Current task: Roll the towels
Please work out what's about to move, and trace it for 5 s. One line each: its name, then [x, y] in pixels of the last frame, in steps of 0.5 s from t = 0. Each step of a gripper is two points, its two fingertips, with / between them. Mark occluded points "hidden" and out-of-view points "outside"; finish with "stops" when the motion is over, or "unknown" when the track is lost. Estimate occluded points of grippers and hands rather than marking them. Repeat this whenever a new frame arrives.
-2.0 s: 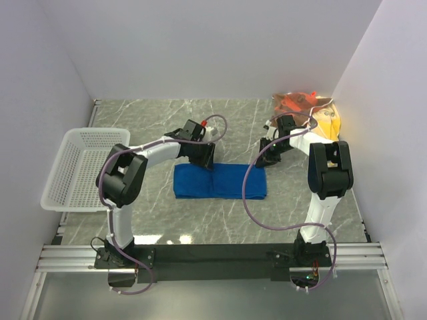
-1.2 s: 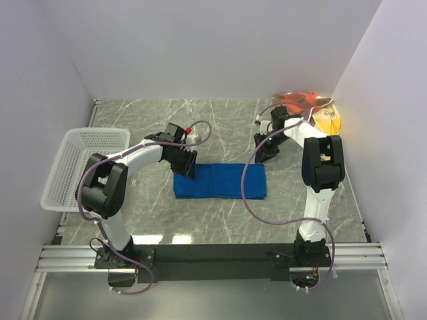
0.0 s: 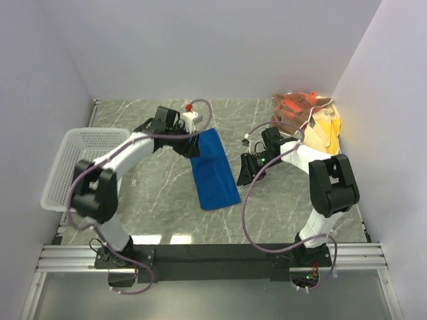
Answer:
blue towel: [213, 169] [213, 169] [213, 171] [213, 173] [213, 175] [213, 175] [213, 175] [212, 175] [212, 176] [211, 179] [211, 181]
robot's left gripper: [194, 150]/[201, 156] [216, 197]/[218, 208] [219, 203]/[219, 203] [219, 218]/[219, 218] [215, 181]/[215, 181] [207, 165]/[212, 177] [182, 126]/[198, 144] [191, 176]/[198, 195] [207, 191]/[208, 210] [209, 198]/[209, 201] [207, 204]/[207, 204]
robot's right gripper: [237, 184]/[242, 184] [257, 161]/[261, 162] [269, 159]/[272, 161] [269, 160]/[272, 162] [268, 160]/[272, 162] [264, 162]/[269, 164] [230, 169]/[233, 168] [217, 178]/[219, 178] [216, 179]/[218, 180] [217, 178]/[220, 179] [253, 141]/[268, 138]

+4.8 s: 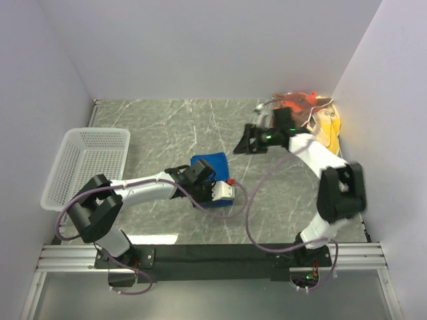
blue towel: [211, 181] [211, 183] [211, 183] [211, 183] [211, 184] [212, 187] [212, 189] [213, 189] [213, 189] [206, 189] [199, 189]
robot's left gripper: [208, 202]/[208, 202] [208, 205]/[208, 205] [208, 203]/[208, 203] [207, 202]/[207, 202] [207, 200]/[207, 200] [199, 191]/[200, 192] [178, 171]/[181, 176] [201, 193]/[201, 207] [205, 199]/[205, 204] [196, 204]/[196, 207] [191, 206]/[191, 209]
robot's right gripper: [234, 152]/[244, 153] [263, 159]/[276, 145] [235, 205]/[238, 187] [217, 209]/[215, 189] [218, 196]/[218, 196] [219, 204]/[219, 204] [219, 205]/[219, 205] [219, 204]/[219, 204] [219, 204]/[219, 203] [210, 202]/[210, 202] [215, 192]/[220, 187]

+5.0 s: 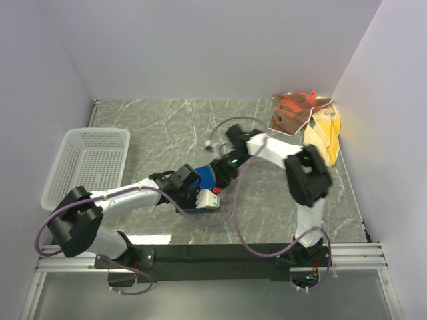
blue towel: [199, 189] [197, 188] [197, 188] [196, 188] [191, 187] [190, 184] [190, 183] [190, 183] [192, 183] stops
robot's left gripper: [191, 206]/[191, 209] [191, 203]/[191, 205] [191, 201]/[192, 202] [191, 200]/[191, 201] [183, 192]/[183, 193] [154, 154]/[158, 159] [174, 183]/[175, 200] [187, 182]/[186, 197] [190, 189]/[190, 193] [191, 185]/[191, 188] [192, 184]/[192, 186]
robot's right gripper: [216, 192]/[220, 187] [237, 170]/[240, 164] [215, 204]/[216, 189] [202, 205]/[200, 194] [194, 197]/[194, 197] [192, 193]/[192, 192] [193, 191]/[193, 190] [193, 190]/[193, 189] [202, 186]/[204, 182] [244, 152]/[249, 146] [221, 186]/[223, 175]

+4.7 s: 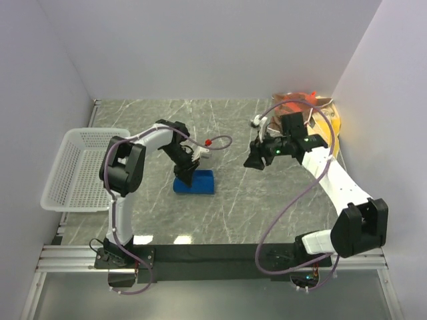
blue towel: [194, 182] [194, 182] [193, 182] [190, 182] [188, 181] [187, 183] [188, 188] stops
robot's left gripper: [192, 184]/[192, 187] [192, 184]/[192, 186] [192, 184]/[192, 185] [181, 176]/[182, 179] [151, 152]/[156, 159] [171, 179]/[170, 200] [187, 178]/[184, 197] [190, 185]/[188, 194] stops
robot's right gripper: [243, 165]/[248, 157] [207, 187]/[208, 174] [200, 191]/[200, 179] [195, 188]/[195, 184] [194, 186]/[194, 183] [192, 190]/[192, 188] [191, 193]/[192, 193] [191, 194]/[192, 194] [195, 192]/[197, 191] [201, 185]/[204, 184] [201, 187]/[205, 187]

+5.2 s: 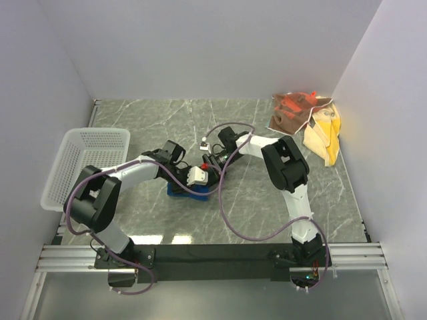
blue towel: [188, 189] [188, 189] [188, 187] [184, 189] [185, 190] [186, 188] [187, 182] [179, 173] [111, 122] [103, 153] [105, 157]
robot's left gripper: [189, 188]/[189, 194] [189, 187]/[189, 193] [188, 187]/[189, 193] [180, 182]/[182, 199] [182, 184]/[182, 204] [187, 181]/[186, 195] [188, 180]/[188, 190] [179, 172]/[183, 177] [109, 124]/[117, 123] [97, 156]/[106, 154] [100, 160]/[109, 157]
robot's right gripper: [201, 188]/[205, 188] [204, 184]/[210, 187] [199, 186]/[203, 189] [198, 188]/[198, 188] [199, 189]/[199, 189] [199, 188]/[199, 188] [207, 165]/[213, 173] [244, 147]/[251, 155] [256, 150]/[263, 158] stops

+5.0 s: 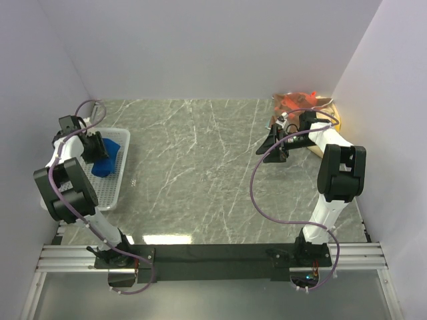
yellow and cream towel: [323, 133] [323, 133] [323, 133] [323, 133] [323, 133] [323, 133] [322, 135] [297, 155] [254, 178] [243, 185] [231, 193]
brown and red towel: [297, 113] [297, 113] [297, 113] [297, 113] [297, 113] [297, 113] [297, 113] [293, 114] [283, 117] stops
robot's left gripper: [101, 160]/[109, 157] [108, 161]/[116, 158] [107, 163]/[121, 158] [93, 150]/[115, 145] [116, 111]/[140, 117] [141, 125]/[163, 135] [140, 129]/[161, 139] [143, 128]/[165, 137] [148, 134]/[167, 139] [165, 153]/[175, 155] [169, 162]/[176, 163]
robot's right gripper: [256, 153]/[263, 161] [256, 154]/[262, 162] [256, 154]/[262, 162] [257, 151]/[263, 159] [276, 134]/[291, 135] [314, 140]/[330, 141] [314, 150]/[314, 150] [270, 167]/[270, 167] [231, 157]/[236, 155] [260, 179]/[260, 179] [233, 205]/[235, 204]

